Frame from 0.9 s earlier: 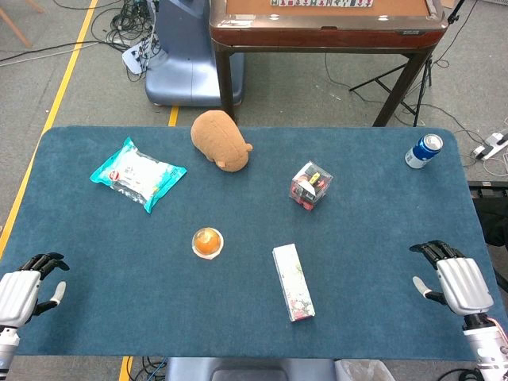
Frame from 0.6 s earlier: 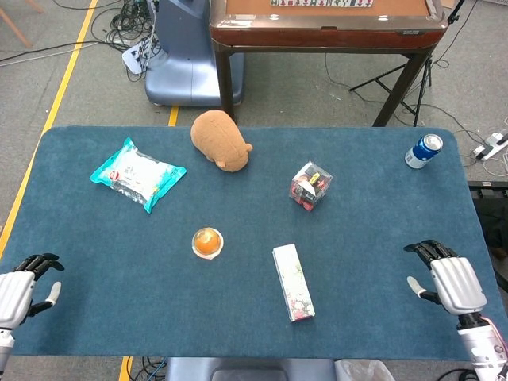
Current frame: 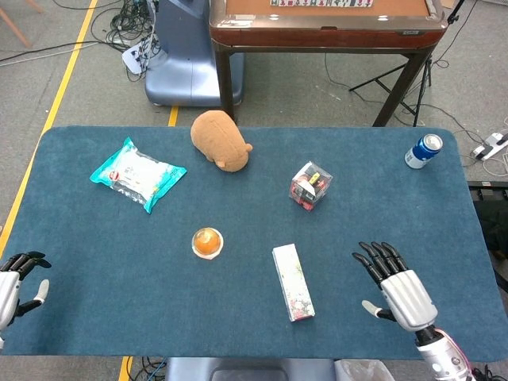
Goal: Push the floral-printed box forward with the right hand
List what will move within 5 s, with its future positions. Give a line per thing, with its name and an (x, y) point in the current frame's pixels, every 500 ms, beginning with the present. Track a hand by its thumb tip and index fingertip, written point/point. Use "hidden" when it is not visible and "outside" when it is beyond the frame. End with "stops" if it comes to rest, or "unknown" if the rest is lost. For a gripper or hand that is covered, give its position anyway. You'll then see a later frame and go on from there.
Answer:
floral-printed white box: (294, 283) (294, 283) (294, 283) (293, 281) (291, 272) (288, 260) (283, 248) (276, 235) (268, 221) (264, 212) (264, 210)
left robot hand: (46, 280)/(52, 266) (35, 279)/(40, 265) (32, 279)/(37, 265) (29, 278)/(34, 265) (24, 278)/(29, 264) (24, 277)/(28, 264) (21, 277)/(26, 264) (20, 277)/(25, 264) (20, 279)/(25, 264) stops
right robot hand: (363, 302)/(352, 254) (324, 321)/(303, 275) (314, 324)/(288, 282) (304, 319)/(278, 278) (300, 308)/(276, 267) (301, 293)/(279, 251) (298, 279)/(279, 237) (292, 264)/(272, 221) (283, 250)/(264, 209) (275, 240)/(260, 198) (275, 243)/(258, 200)

